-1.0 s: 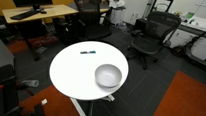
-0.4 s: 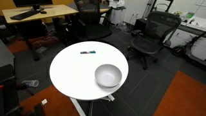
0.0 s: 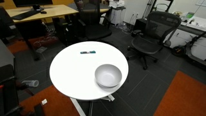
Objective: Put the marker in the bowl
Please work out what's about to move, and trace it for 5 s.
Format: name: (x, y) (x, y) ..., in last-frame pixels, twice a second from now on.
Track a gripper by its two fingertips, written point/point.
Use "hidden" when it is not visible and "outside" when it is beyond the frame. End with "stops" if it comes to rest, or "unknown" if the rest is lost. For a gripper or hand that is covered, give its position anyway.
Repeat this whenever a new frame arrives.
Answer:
gripper: (17, 33)/(13, 30) (38, 33)/(35, 29) (54, 33)/(52, 28) (66, 36)/(65, 31) (74, 41)/(73, 35) (78, 45)/(77, 39) (83, 47)/(82, 41) (86, 50)/(85, 44) (88, 52)/(87, 46) (90, 53)/(89, 49) (91, 52)/(91, 51)

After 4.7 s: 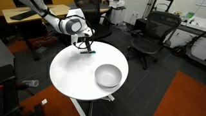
teal capped marker: (88, 52) (88, 52) (91, 46) (95, 40) (98, 39) (100, 46) (102, 54) (104, 63) (106, 69) (108, 75) (109, 77)
gripper: (91, 53)/(90, 50) (92, 52)/(91, 51) (94, 47)/(93, 46) (98, 39)/(98, 38) (102, 38)/(102, 37) (106, 45)/(106, 43) (108, 55)/(108, 53) (108, 64)/(109, 62) (108, 69)/(108, 67) (107, 72)/(110, 64) (106, 64)/(110, 53)

